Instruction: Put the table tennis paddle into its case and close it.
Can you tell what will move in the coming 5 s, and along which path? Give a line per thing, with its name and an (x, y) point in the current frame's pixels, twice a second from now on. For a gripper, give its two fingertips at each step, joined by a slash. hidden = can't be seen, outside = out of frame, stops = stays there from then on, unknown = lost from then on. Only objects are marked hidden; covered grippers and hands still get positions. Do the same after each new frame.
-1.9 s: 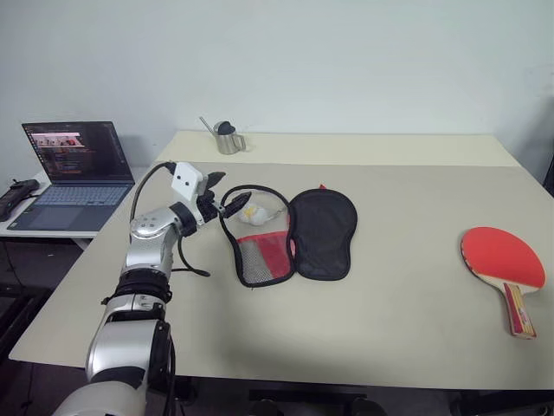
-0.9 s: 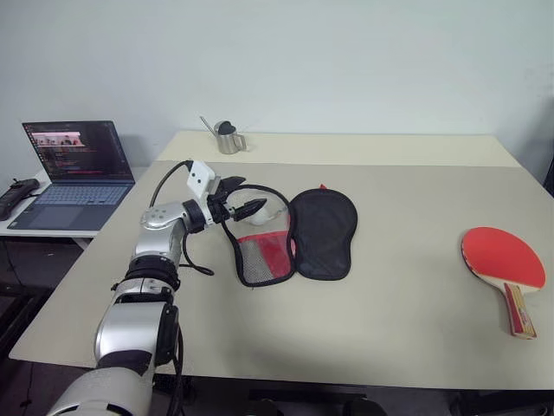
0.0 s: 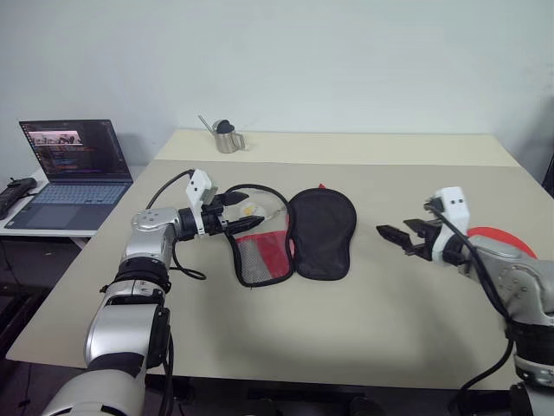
red table tennis paddle: (504, 268) (492, 262) (486, 258) (481, 255) (480, 255) (485, 257) stops
red and black paddle case: (290, 234) (282, 234) (277, 234) (273, 233) (280, 237) (311, 249) (344, 252) (355, 255) stops
white and yellow zipper charm: (254, 214) (245, 214) (240, 215) (236, 215) (238, 216) (259, 217) (290, 215) (300, 216) stops
left gripper: (249, 196)/(265, 218) (259, 199)/(271, 226) (261, 226)/(269, 255) (265, 227)/(275, 257) (270, 223)/(279, 254) (285, 230)/(293, 261) (312, 234)/(316, 267) (318, 233)/(323, 267) (319, 230)/(326, 263) (324, 225)/(328, 262) (348, 216)/(351, 258)
right gripper: (376, 227)/(403, 221) (344, 236)/(369, 229) (320, 242)/(343, 234) (303, 250)/(328, 240) (322, 248)/(330, 243) (363, 260)/(367, 257) (400, 268)/(403, 264) (412, 269)/(416, 266) (428, 253)/(455, 249) (471, 280)/(510, 265) (490, 289)/(530, 271)

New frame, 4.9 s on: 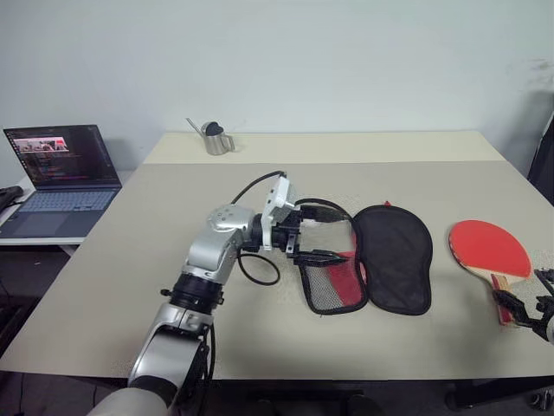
red table tennis paddle: (488, 258) (488, 258) (487, 254) (491, 242) (447, 215) (403, 227) (396, 238) (393, 239) stops
left gripper: (345, 217)/(349, 258) (359, 216)/(362, 257) (345, 211)/(350, 250) (327, 205)/(335, 241) (313, 197)/(323, 230) (313, 197)/(323, 230) (314, 197)/(324, 230) (315, 197)/(325, 230) (311, 196)/(322, 228) (296, 195)/(309, 224) (299, 198)/(310, 229)
right gripper: (493, 292)/(534, 271) (480, 278)/(512, 268) (482, 279)/(504, 270) (487, 270)/(501, 264) (442, 246)/(457, 241) (398, 255)/(413, 250) (390, 264)/(405, 259) (385, 265)/(401, 259) (381, 255)/(404, 249) (372, 235)/(406, 228) (377, 250)/(407, 244)

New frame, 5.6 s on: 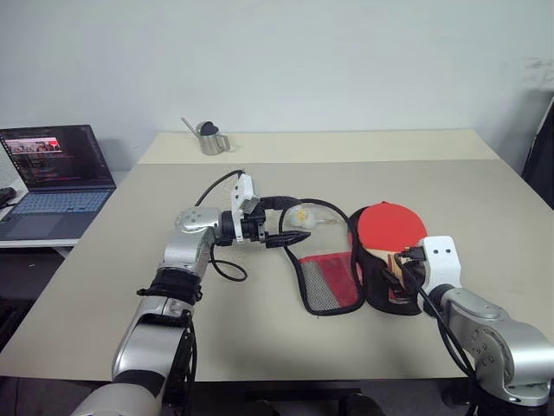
red table tennis paddle: (392, 241) (390, 242) (387, 244) (387, 245) (387, 246) (387, 248) (388, 248) (389, 248) (392, 249) (398, 251) (399, 251)
red and black paddle case: (356, 257) (355, 258) (354, 260) (354, 260) (353, 260) (352, 261) (353, 261) (354, 261) (357, 260) (371, 259) (389, 261)
white and yellow zipper charm: (300, 216) (300, 217) (300, 218) (300, 218) (300, 218) (300, 218) (302, 218) (302, 218) (305, 218) (311, 218) (311, 218)
left gripper: (301, 202)/(312, 234) (305, 203)/(313, 236) (305, 201)/(314, 234) (301, 202)/(310, 234) (292, 203)/(303, 233) (284, 204)/(297, 232) (273, 218)/(285, 246) (263, 224)/(276, 252) (280, 228)/(293, 256) (315, 224)/(329, 254) (339, 211)/(352, 242)
right gripper: (383, 270)/(409, 263) (384, 269)/(405, 263) (388, 268)/(403, 263) (386, 261)/(405, 254) (380, 249)/(407, 239) (375, 238)/(410, 225) (369, 255)/(399, 230) (364, 271)/(389, 238) (364, 269)/(389, 236) (382, 269)/(410, 242) (416, 273)/(449, 257)

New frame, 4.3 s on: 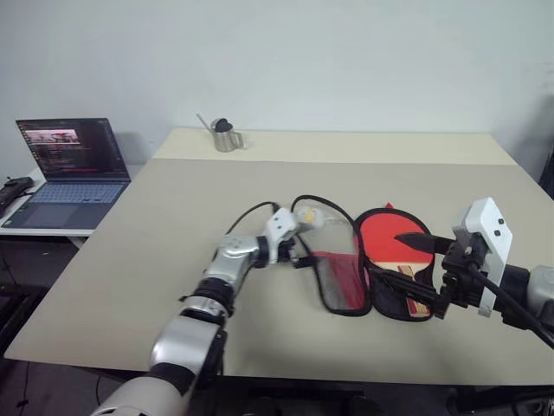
red table tennis paddle: (397, 251) (398, 251) (399, 251) (398, 251) (392, 249) (384, 250) (368, 260) (352, 271) (343, 282) (349, 288) (351, 289)
red and black paddle case: (364, 258) (382, 260) (399, 262) (398, 261) (392, 260) (385, 261) (369, 272) (352, 283) (344, 296) (350, 302) (352, 304)
white and yellow zipper charm: (311, 218) (311, 218) (312, 218) (311, 218) (308, 218) (305, 218) (302, 218) stops
left gripper: (305, 229)/(319, 258) (329, 216)/(343, 247) (354, 203)/(366, 236) (334, 193)/(344, 227) (333, 194)/(342, 228) (332, 200)/(339, 234) (315, 227)/(318, 262) (298, 254)/(297, 291) (290, 273)/(285, 311) (293, 275)/(287, 314) (297, 275)/(291, 314)
right gripper: (368, 268)/(395, 237) (403, 272)/(434, 251) (437, 276)/(473, 266) (422, 272)/(455, 268) (411, 271)/(440, 265) (400, 273)/(419, 268) (382, 289)/(395, 283) (363, 304)/(372, 297) (354, 318)/(361, 311) (365, 323)/(371, 316) (378, 321)/(400, 311)

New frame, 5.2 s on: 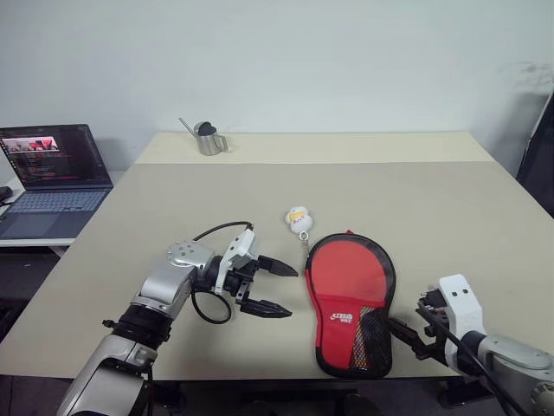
white and yellow zipper charm: (299, 220) (299, 220) (299, 219) (299, 219) (299, 218) (304, 219) (305, 220) (307, 216) (306, 210) (315, 221) (332, 234)
left gripper: (299, 275)/(293, 314) (293, 205)/(304, 237) (295, 203)/(311, 228) (296, 201)/(317, 220) (301, 205)/(323, 219) (299, 215)/(321, 227) (300, 222)/(317, 231) (306, 223)/(311, 226) (304, 218)/(308, 222) (311, 228)/(314, 233) (327, 239)/(329, 244)
right gripper: (383, 320)/(416, 308) (356, 288)/(386, 263) (345, 282)/(374, 263) (334, 276)/(362, 263) (330, 273)/(358, 261) (328, 273)/(357, 261) (329, 273)/(358, 262) (332, 278)/(362, 266) (333, 284)/(363, 272) (330, 279)/(357, 267) (328, 276)/(353, 264)

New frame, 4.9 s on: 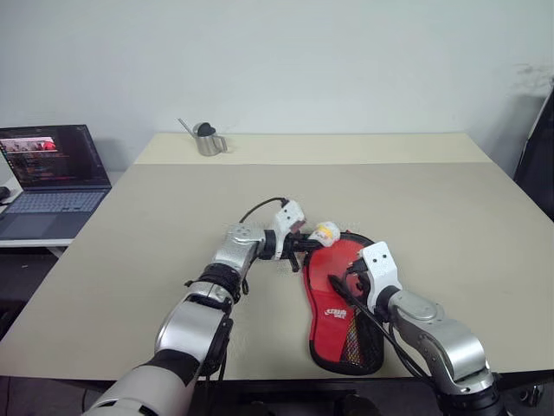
white and yellow zipper charm: (325, 234) (357, 233) (365, 221) (365, 220) (364, 218) (363, 219) (362, 222) (358, 222) (356, 223) stops
left gripper: (321, 239)/(323, 244) (348, 237)/(351, 242) (356, 225)/(360, 230) (355, 223)/(360, 228) (354, 221)/(359, 226) (354, 222)/(361, 230) (353, 224)/(364, 237) (365, 205)/(385, 217) (344, 201)/(357, 216) (319, 228)/(324, 247) (317, 237)/(320, 258)
right gripper: (328, 276)/(353, 263) (326, 278)/(352, 267) (327, 283)/(354, 272) (323, 287)/(350, 276) (318, 291)/(347, 281) (315, 293)/(345, 283) (313, 293)/(344, 283) (314, 291)/(344, 281) (326, 296)/(358, 284) (358, 282)/(393, 271) (368, 274)/(400, 268)

